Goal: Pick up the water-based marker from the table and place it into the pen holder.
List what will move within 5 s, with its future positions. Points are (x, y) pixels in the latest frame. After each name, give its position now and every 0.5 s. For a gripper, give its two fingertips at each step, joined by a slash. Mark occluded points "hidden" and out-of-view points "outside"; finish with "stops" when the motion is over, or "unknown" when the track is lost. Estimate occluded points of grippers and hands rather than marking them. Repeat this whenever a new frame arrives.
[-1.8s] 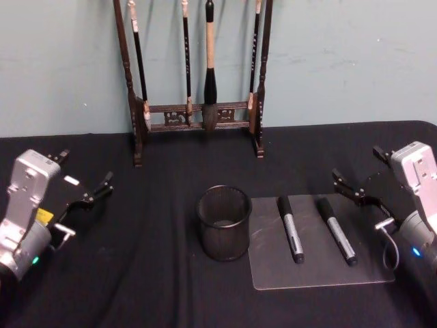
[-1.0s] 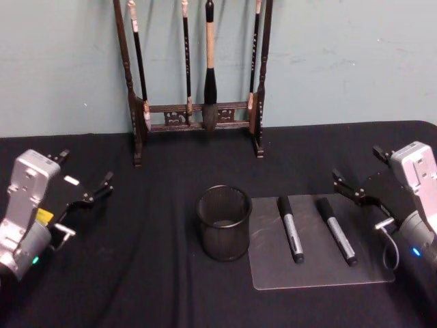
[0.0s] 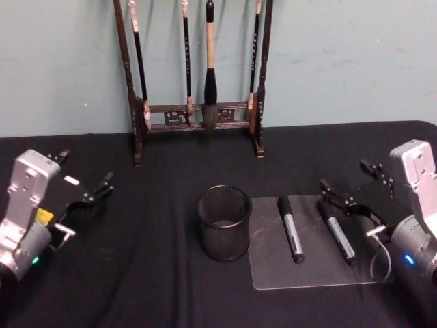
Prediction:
black and silver marker: (337, 231) (337, 231) (337, 231) (337, 231) (337, 230) (339, 218) (338, 195) (297, 178) (256, 161) (230, 151) (223, 152)
robot's right gripper: (326, 179)/(365, 159) (320, 212)/(357, 197) (319, 224)/(355, 210) (318, 227)/(353, 213) (332, 222)/(340, 219) (335, 212)/(342, 209) (332, 191)/(339, 187) (297, 165)/(304, 160) (238, 149)/(244, 143) (228, 149)/(234, 143) (218, 153)/(223, 146)

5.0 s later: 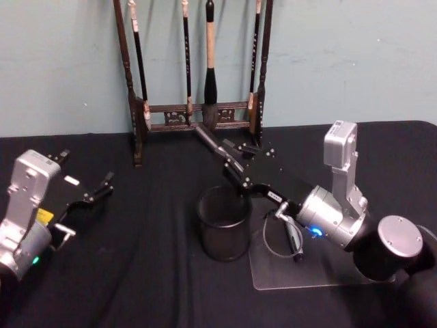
black and silver marker: (223, 152) (214, 162) (207, 170) (204, 167) (202, 167) (201, 172) (217, 208) stops
robot's right gripper: (218, 153)/(223, 146) (205, 161)/(210, 155) (203, 168)/(208, 163) (201, 166)/(206, 161) (197, 164)/(202, 159) (196, 166)/(203, 159) (188, 173)/(209, 151) (187, 186)/(212, 158) (207, 178)/(234, 151) (229, 171)/(260, 146) (267, 175)/(300, 159)

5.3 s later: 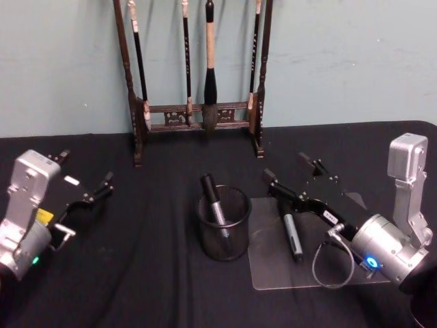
robot's right gripper: (266, 175)/(299, 159) (266, 176)/(300, 163) (270, 193)/(305, 180) (273, 206)/(308, 194) (272, 219)/(306, 207) (272, 225)/(307, 212) (273, 230)/(307, 215) (272, 231)/(306, 217) (276, 229)/(302, 218) (286, 225)/(294, 222) (286, 225)/(293, 222)

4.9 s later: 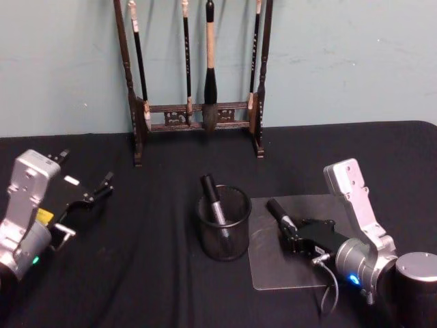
black and silver marker: (290, 228) (290, 221) (289, 201) (276, 186) (256, 176) (227, 173) (217, 174) (210, 176) (209, 177) (212, 174) (213, 170)
robot's right gripper: (286, 225)/(293, 222) (286, 219)/(293, 216) (289, 199)/(296, 195) (276, 188)/(283, 183) (257, 176)/(264, 171) (224, 175)/(231, 169) (214, 175)/(220, 169) (207, 177)/(214, 171) (206, 179)/(213, 173) (209, 176)/(215, 171) (211, 170)/(217, 164)

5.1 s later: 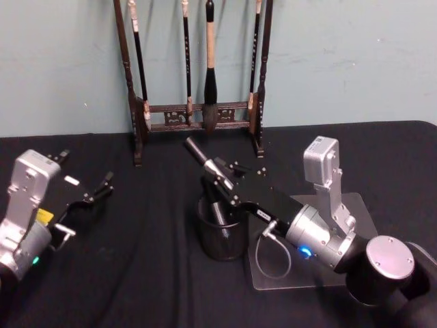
black and silver marker: (213, 169) (209, 172) (206, 172) (203, 172) (207, 179) (227, 207) stops
robot's right gripper: (210, 170)/(216, 164) (206, 173)/(212, 167) (202, 175)/(208, 169) (199, 173)/(205, 167) (199, 173)/(206, 167) (190, 179)/(212, 159) (195, 184)/(224, 157) (223, 189)/(255, 163) (268, 187)/(305, 169) (274, 192)/(312, 179) (275, 192)/(312, 179)

